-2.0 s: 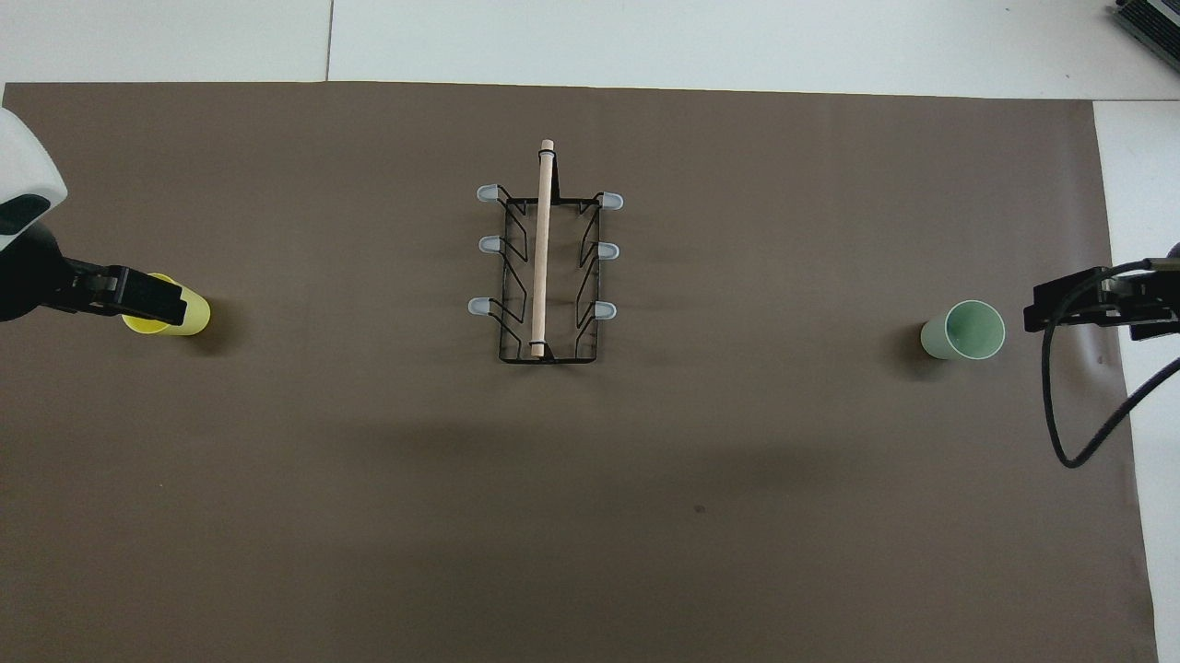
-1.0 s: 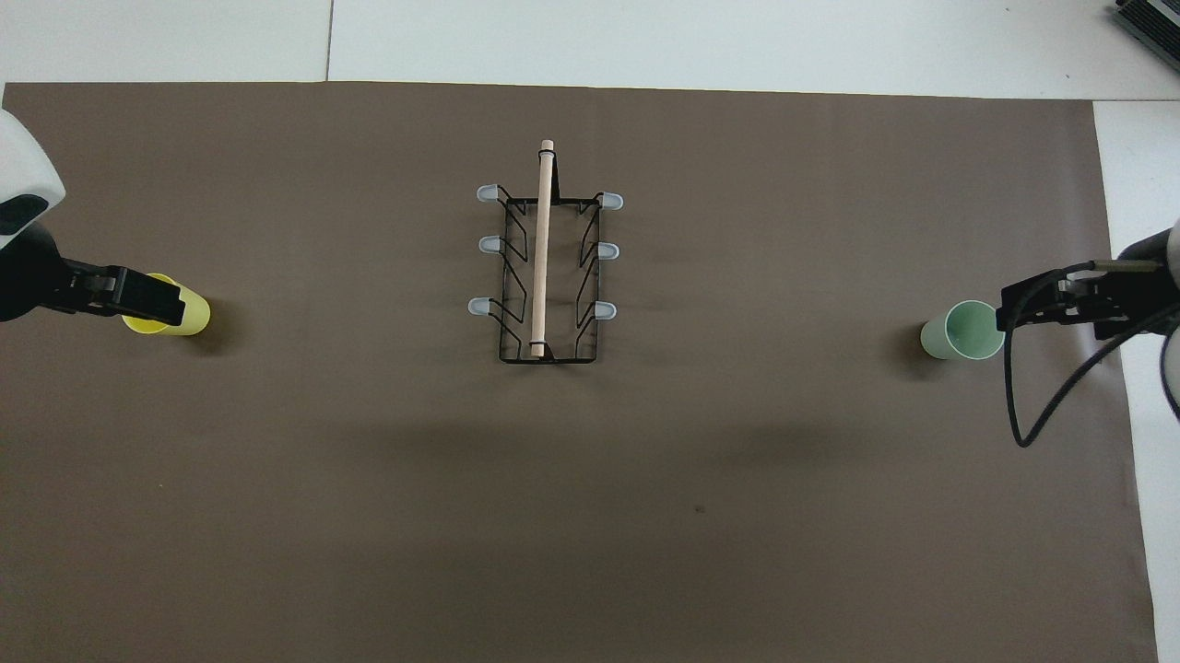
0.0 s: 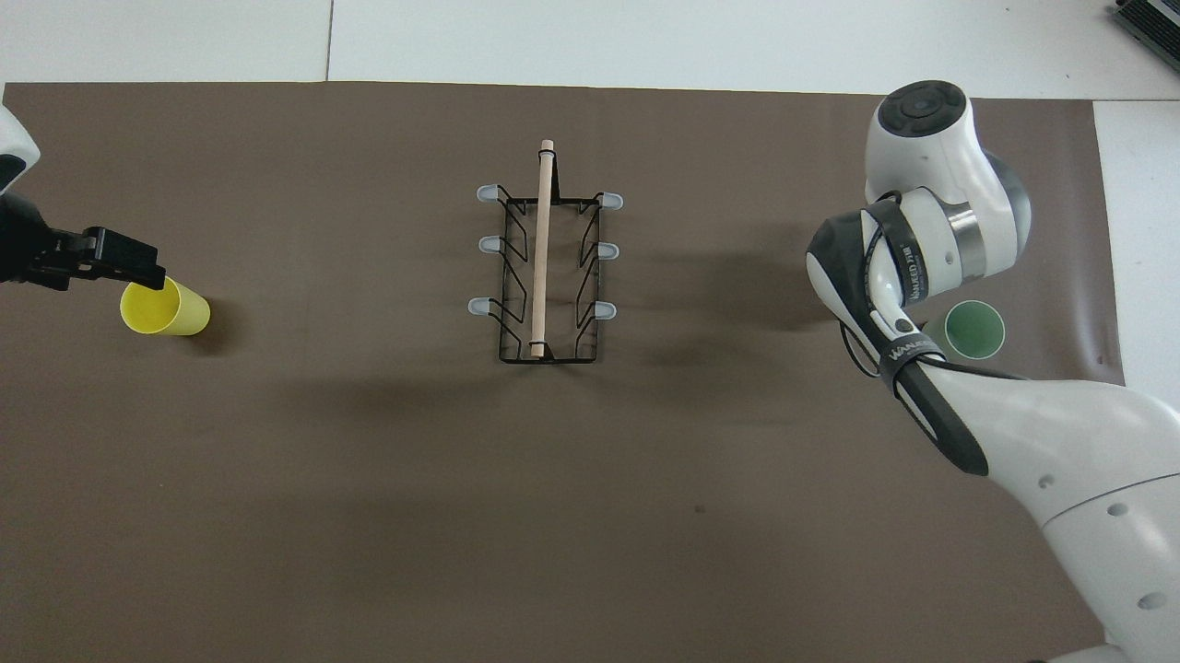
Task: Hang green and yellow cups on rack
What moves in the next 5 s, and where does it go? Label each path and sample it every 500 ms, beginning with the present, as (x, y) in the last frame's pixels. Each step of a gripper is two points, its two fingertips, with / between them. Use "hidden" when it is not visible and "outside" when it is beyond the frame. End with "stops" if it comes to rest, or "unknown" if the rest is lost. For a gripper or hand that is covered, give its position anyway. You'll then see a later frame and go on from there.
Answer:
yellow cup: (166, 306) (166, 306) (166, 306) (166, 306) (166, 306) (166, 306) (166, 306) (166, 306) (167, 303) (166, 287) (172, 255)
pale green cup: (962, 331) (962, 331) (962, 331) (973, 330) (980, 319) hidden (902, 260) (863, 220) (795, 190) (704, 206) (647, 246)
robot's left gripper: (155, 278)/(64, 279) (131, 230)/(52, 245) (101, 222)/(35, 251) (89, 230)/(49, 283) (111, 240)/(95, 305) (114, 276)/(108, 340) (133, 288)/(149, 349) (144, 286)/(163, 345) (171, 280)/(192, 338) (180, 276)/(195, 317) (173, 227)/(189, 276)
robot's right gripper: (928, 253)/(876, 293) (937, 276)/(917, 335) (948, 297)/(942, 359) (969, 296)/(967, 357) (972, 301)/(971, 345) (962, 274)/(943, 318) (923, 259)/(891, 300) (856, 200)/(818, 234) (786, 165)/(749, 197) (695, 183)/(652, 210) (641, 221)/(599, 253)

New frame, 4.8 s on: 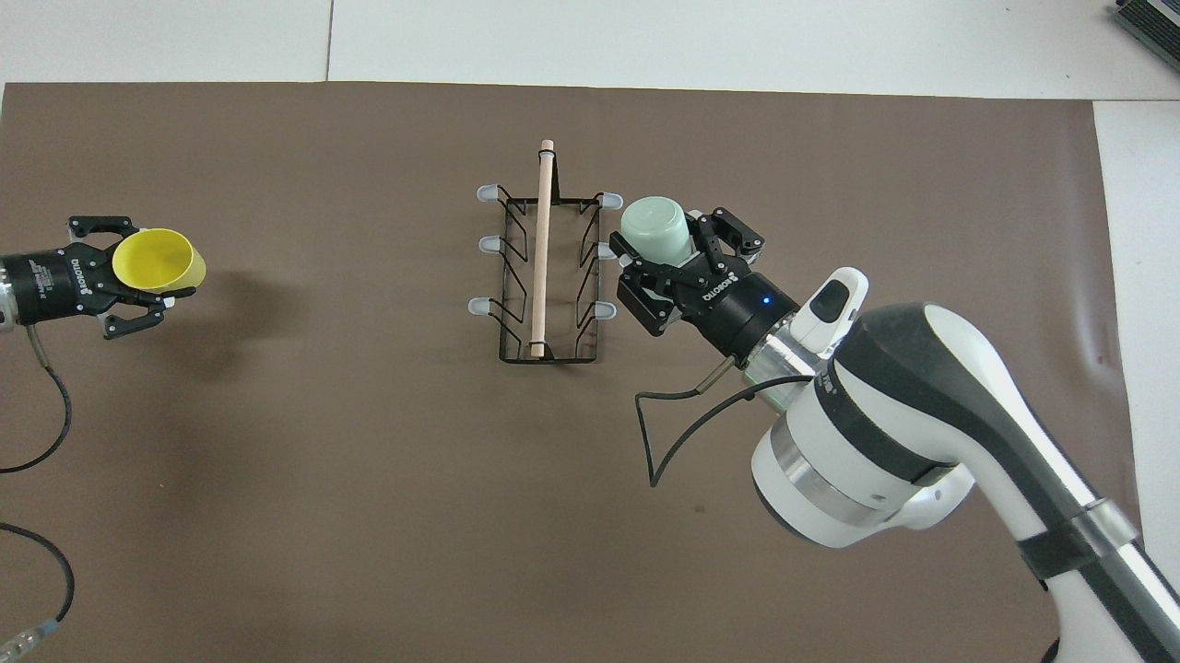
yellow cup: (159, 263) (199, 238) (266, 238) (343, 252) (410, 247) (452, 231) (438, 220) (429, 230) (440, 266) (452, 289) (486, 303)
pale green cup: (658, 234) (626, 269) (612, 287) (606, 291) (603, 294) (602, 302) (597, 309) stops
robot's left gripper: (173, 240)/(190, 286) (209, 206)/(221, 262) (280, 201)/(277, 260) (351, 221)/(326, 273) (426, 210)/(388, 253) (458, 185)/(412, 215) (454, 194)/(407, 221) (447, 203)/(402, 231) (459, 238)/(416, 270) (467, 259)/(423, 290) (492, 265)/(430, 306)
robot's right gripper: (658, 208)/(613, 238) (625, 240)/(584, 275) (605, 259)/(569, 297) (603, 254)/(567, 295) (600, 258)/(566, 297) (602, 265)/(567, 306) (622, 252)/(572, 306) (722, 211)/(663, 267) (830, 163)/(775, 231) (913, 153)/(871, 227) (980, 164)/(940, 238)

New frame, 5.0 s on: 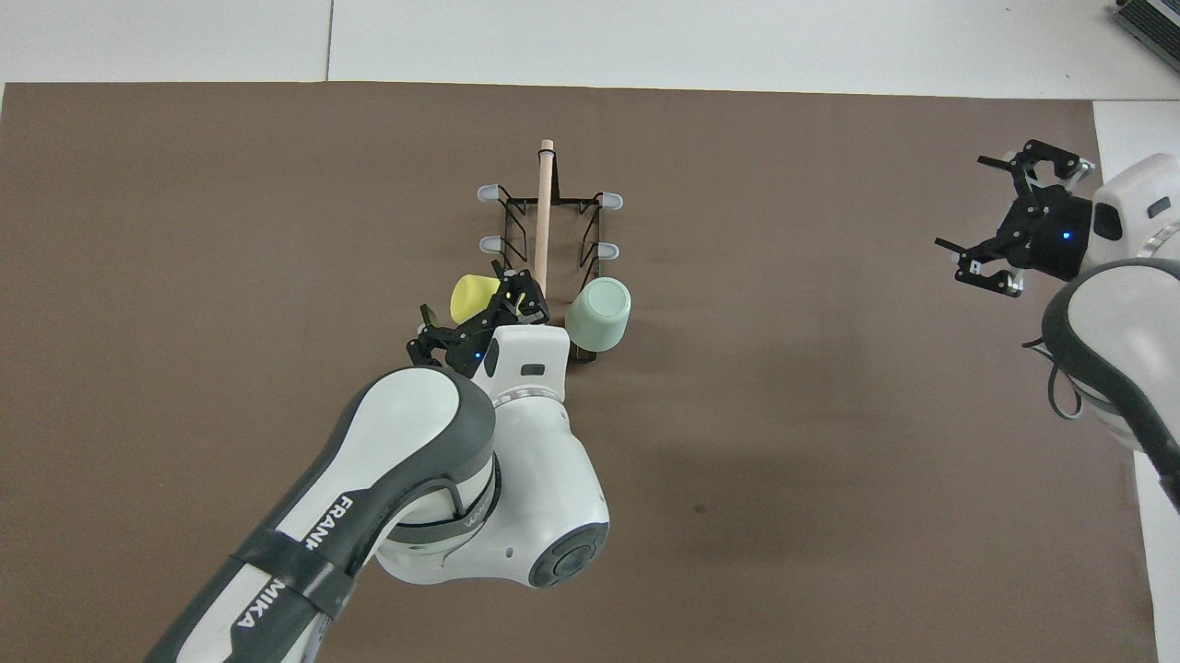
robot's left gripper: (493, 265)/(430, 307) (475, 241)/(406, 279) (417, 221)/(341, 249) (351, 211)/(269, 225) (267, 246)/(181, 245) (200, 292)/(111, 287) (186, 298)/(97, 292) (172, 289)/(79, 281) (170, 303)/(77, 294) (155, 323)/(54, 310) (159, 330)/(58, 317)
robot's right gripper: (985, 165)/(945, 239) (1025, 176)/(974, 243) (1034, 214)/(961, 256) (1054, 284)/(964, 292) (1139, 332)/(1039, 327) (1137, 329)/(1038, 322) (1148, 337)/(1047, 331) stops

